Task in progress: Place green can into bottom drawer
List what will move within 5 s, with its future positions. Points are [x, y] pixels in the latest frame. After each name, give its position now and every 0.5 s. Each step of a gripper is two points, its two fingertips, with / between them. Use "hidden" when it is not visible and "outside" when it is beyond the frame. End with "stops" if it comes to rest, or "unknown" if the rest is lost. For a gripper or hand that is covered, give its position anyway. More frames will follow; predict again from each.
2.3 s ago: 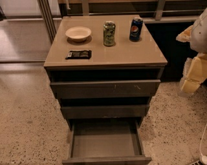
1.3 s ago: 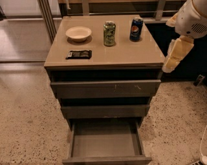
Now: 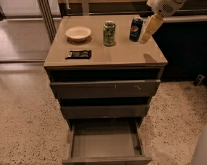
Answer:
robot gripper: [141, 42]/[147, 3] [136, 45]/[144, 8] [126, 46]/[138, 12] [117, 44]/[132, 12] [110, 43]/[126, 12] [107, 42]/[123, 13] [104, 41]/[119, 14] [103, 41]/[117, 15] [103, 40]/[114, 19] [104, 37]/[111, 23] [104, 36]/[110, 25]

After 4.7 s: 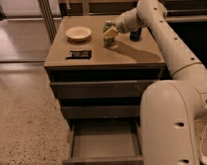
green can: [109, 34] [109, 33] [109, 34] [109, 34] [109, 35] [108, 37] [106, 41] [108, 46] [112, 55] [115, 83] [115, 93]
robot gripper: [104, 36]/[110, 24] [104, 36]/[110, 25] [104, 37]/[110, 26] [104, 37]/[110, 25] [105, 38]/[109, 26] [105, 40]/[109, 27] [103, 43]/[106, 28] [106, 49]/[108, 33] [110, 60]/[111, 41] [114, 87]/[112, 70] [114, 98]/[112, 81]

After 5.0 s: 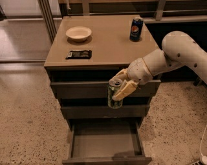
green can: [115, 93] [117, 100] [122, 113] [120, 110] [121, 115] [122, 122] [123, 129] [124, 134] [124, 135] [123, 138] [119, 142]
robot gripper: [114, 98]/[112, 81] [116, 105]/[113, 88] [121, 119]/[118, 103] [118, 116]/[116, 100] [119, 121]/[117, 106] [120, 129]/[118, 114] [121, 135]/[119, 121] [122, 139]/[121, 126] [122, 140]/[120, 127] [121, 143]/[120, 130] [117, 145]/[116, 133]

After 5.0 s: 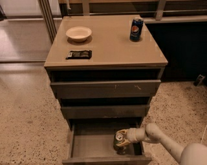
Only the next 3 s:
green can: [119, 142] [118, 142] [116, 142] [116, 142] [116, 142] [116, 140] [115, 139]
robot gripper: [117, 145]/[116, 133] [116, 145]/[115, 134] [115, 146]/[114, 134] [115, 146]/[114, 134] [114, 146]/[113, 134] [115, 146]/[114, 132] [116, 149]/[116, 127]

